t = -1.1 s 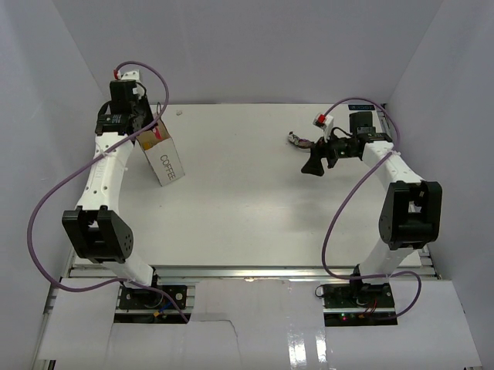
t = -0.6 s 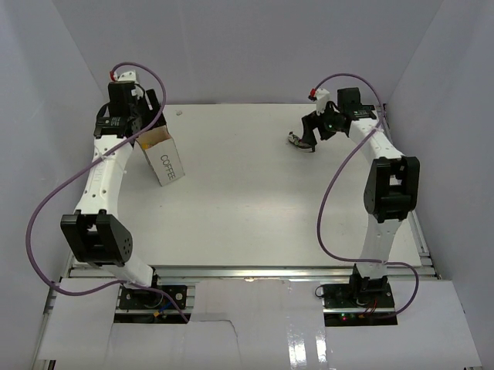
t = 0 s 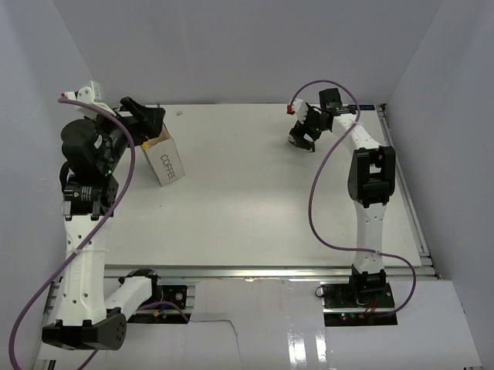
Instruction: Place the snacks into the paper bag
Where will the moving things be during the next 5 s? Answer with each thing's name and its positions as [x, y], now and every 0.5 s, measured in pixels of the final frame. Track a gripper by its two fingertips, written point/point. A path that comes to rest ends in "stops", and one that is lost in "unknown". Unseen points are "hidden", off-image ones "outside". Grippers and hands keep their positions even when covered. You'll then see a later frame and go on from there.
dark brown snack bar: [301, 142] [301, 143] [295, 157] [278, 176] [270, 173] [253, 165] [209, 143] [147, 117] [144, 117] [157, 140] [157, 140]
robot's left gripper: [138, 115]/[162, 108] [191, 143]/[202, 130] [241, 168]/[253, 153] [258, 168]/[269, 152] [261, 172]/[270, 159] [262, 168]/[265, 164] [202, 134]/[206, 131] [129, 109]/[134, 105] [134, 111]/[139, 108] [131, 115]/[151, 104] [161, 106]/[180, 107]
robot's right gripper: [298, 146]/[307, 128] [302, 154]/[306, 146] [295, 164]/[297, 161] [278, 186]/[279, 183] [262, 181]/[263, 178] [260, 181]/[263, 171] [276, 169]/[281, 148] [286, 170]/[294, 150] [291, 170]/[299, 151] [294, 171]/[304, 153] [323, 141]/[340, 132]

